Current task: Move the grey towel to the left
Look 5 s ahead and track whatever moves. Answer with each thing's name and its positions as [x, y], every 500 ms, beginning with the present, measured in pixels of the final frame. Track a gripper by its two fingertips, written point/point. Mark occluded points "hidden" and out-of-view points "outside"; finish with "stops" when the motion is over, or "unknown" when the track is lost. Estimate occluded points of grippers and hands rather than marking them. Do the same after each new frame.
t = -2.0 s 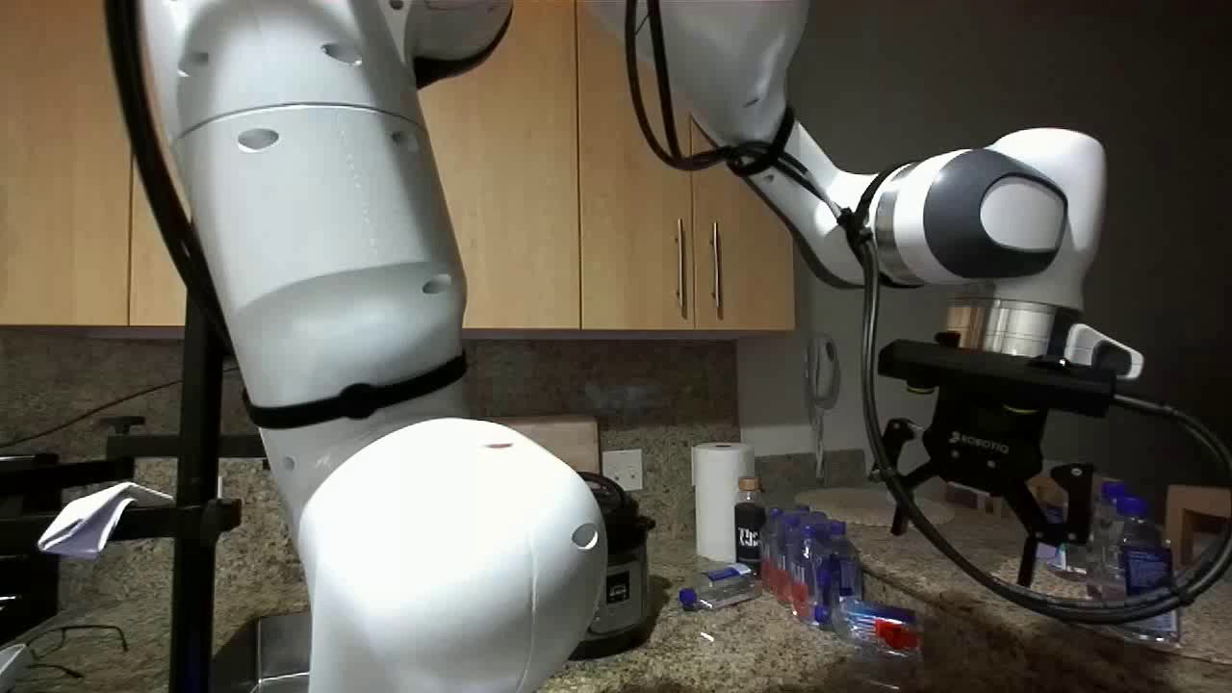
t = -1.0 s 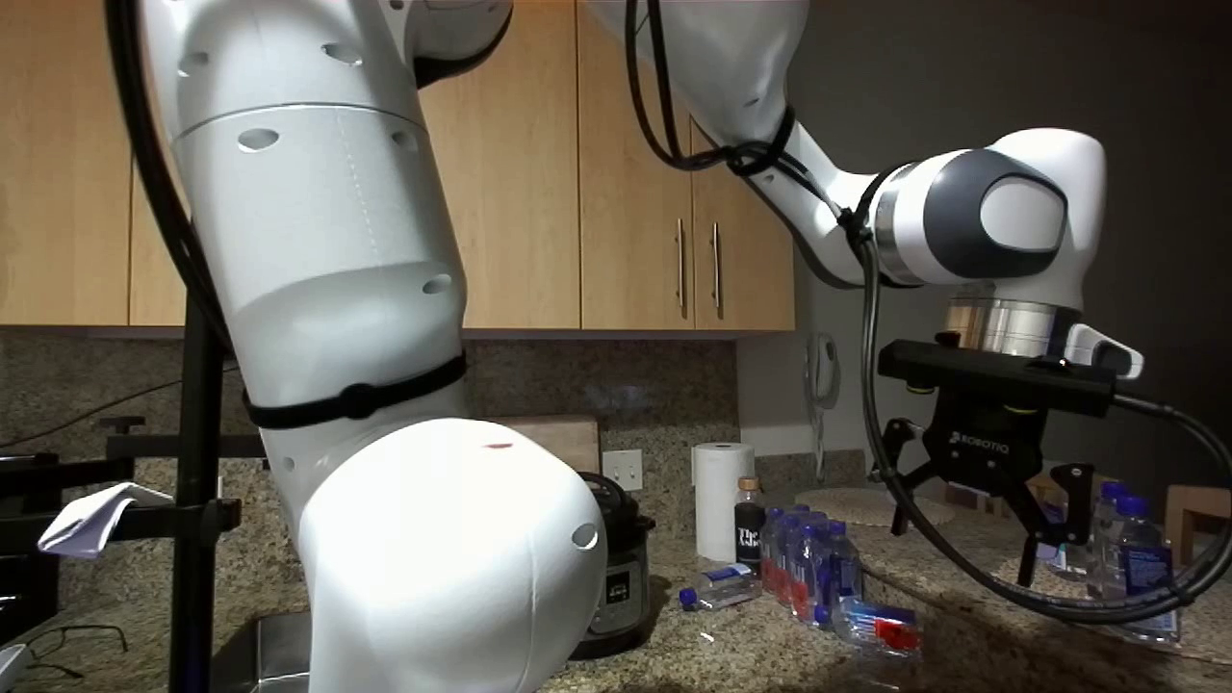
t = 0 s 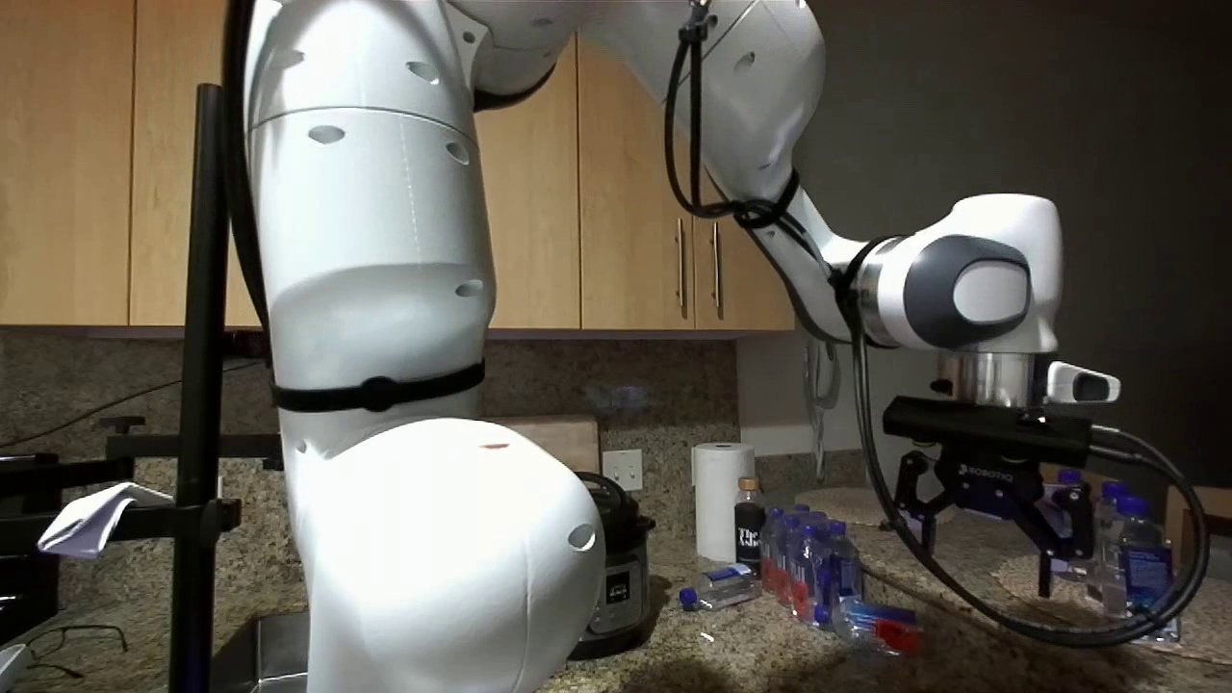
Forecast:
gripper: [1038, 592]/[931, 558] outside/[1039, 667] outside outside outside outside outside outside outside outside [962, 685]/[951, 679]

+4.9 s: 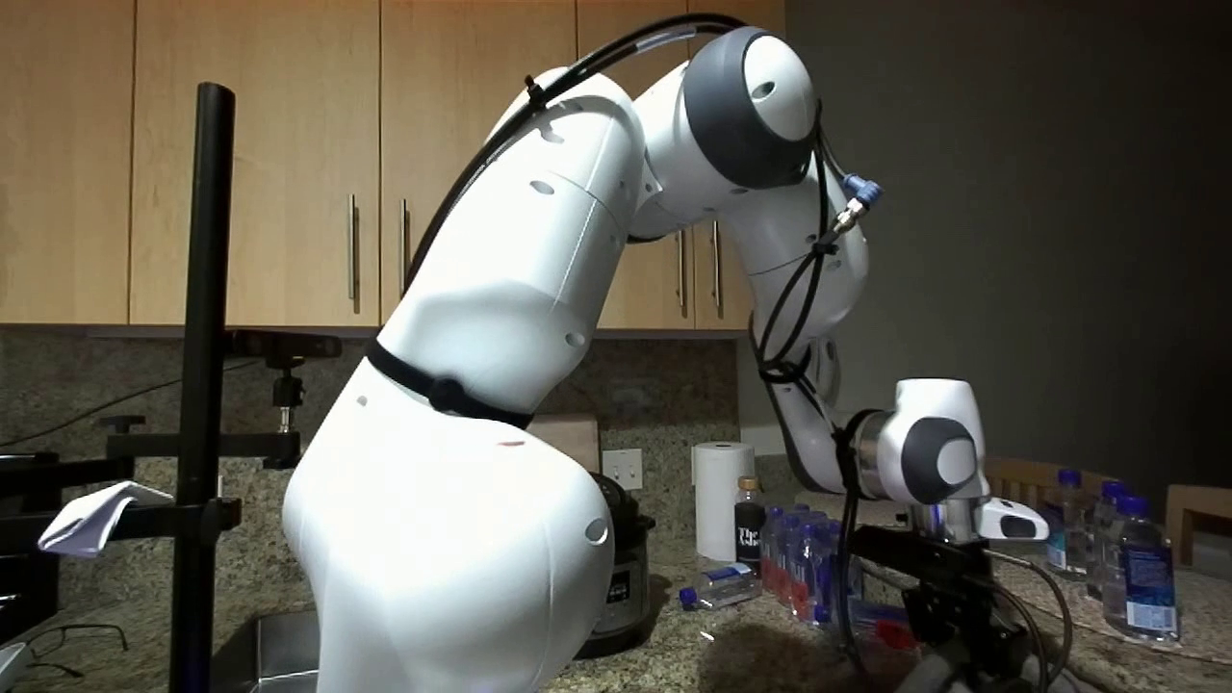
grey towel: [982, 685] [912, 653] [834, 632] [780, 621] [780, 628] [780, 645] [780, 659] stops
gripper: outside/[961, 688] [892, 628]/[883, 624] [813, 594]/[807, 590] [788, 587]/[784, 583] [792, 593]/[789, 589] [794, 631]/[790, 628] [795, 646]/[783, 637] [791, 627]/[761, 616] [786, 603]/[749, 597] [789, 561]/[748, 558] [801, 538]/[760, 535]

